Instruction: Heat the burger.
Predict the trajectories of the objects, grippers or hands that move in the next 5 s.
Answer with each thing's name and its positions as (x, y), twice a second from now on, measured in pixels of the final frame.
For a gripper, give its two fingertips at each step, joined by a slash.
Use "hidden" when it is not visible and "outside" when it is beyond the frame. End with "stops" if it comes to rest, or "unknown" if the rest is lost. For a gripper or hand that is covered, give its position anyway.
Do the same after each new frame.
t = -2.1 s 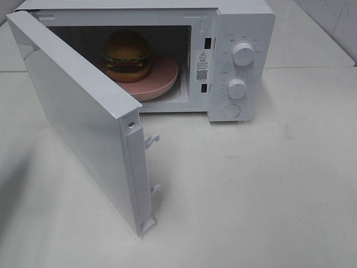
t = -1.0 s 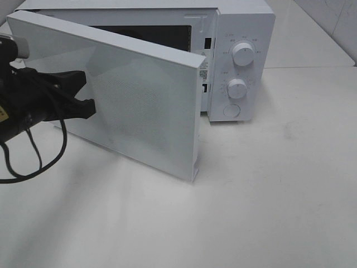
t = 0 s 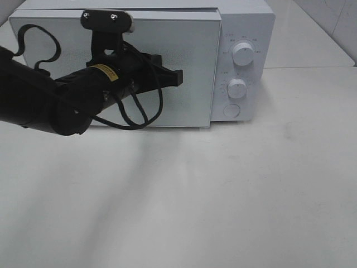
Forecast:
left gripper: (155, 60)/(159, 61) (172, 61)/(176, 62) (159, 73)/(163, 75) (152, 118)/(156, 121) (88, 157)/(95, 154) outside outside outside outside outside outside

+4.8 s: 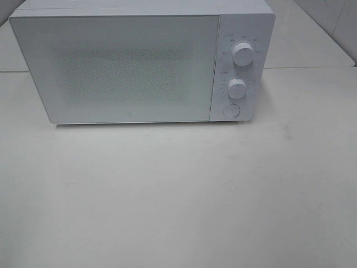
right gripper: outside outside outside outside (337, 63)/(340, 57) (310, 66)/(314, 61) (280, 91)/(286, 89) (244, 96)/(253, 96) (221, 91)/(251, 92) stops

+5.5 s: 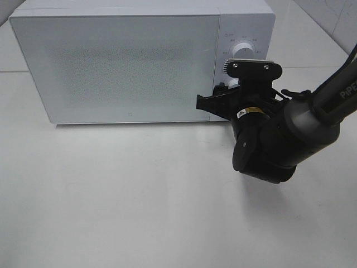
right gripper: (222, 89)/(250, 89) (224, 88)/(248, 90) (226, 88)/(246, 90) (227, 87)/(245, 91) (229, 85)/(244, 93) (230, 82)/(243, 95) (233, 81)/(240, 97) (236, 80)/(237, 98) (238, 80)/(235, 98) stops

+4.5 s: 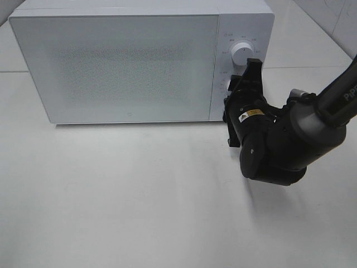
right gripper: (239, 80)/(234, 97) (239, 80)/(233, 97) (237, 83)/(233, 104) (236, 89)/(238, 117) (220, 117)/(225, 120) (200, 156)/(202, 147) (233, 183)/(230, 173) (269, 176)/(264, 166) outside outside outside

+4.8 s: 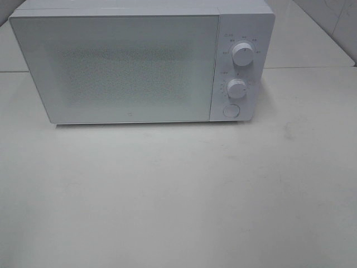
right gripper: outside outside outside outside outside (331, 70)/(335, 64) (300, 104)/(305, 100) (269, 118)/(274, 116) (241, 113)/(246, 112) (244, 108)/(248, 110) (254, 110)/(254, 115)

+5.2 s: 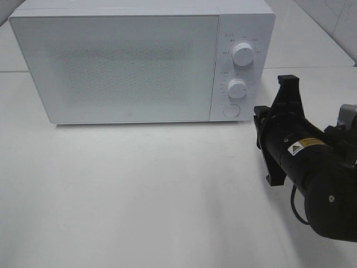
white microwave door: (118, 69) (118, 69) (118, 69) (118, 69) (118, 69) (118, 70) (116, 77) (114, 85) (93, 106) (77, 116) (76, 116)
right gripper: (258, 111)/(257, 117) (254, 122)/(254, 128) (244, 122)/(244, 127) (234, 118)/(234, 123) (231, 114)/(231, 118) (232, 108)/(232, 112) stops

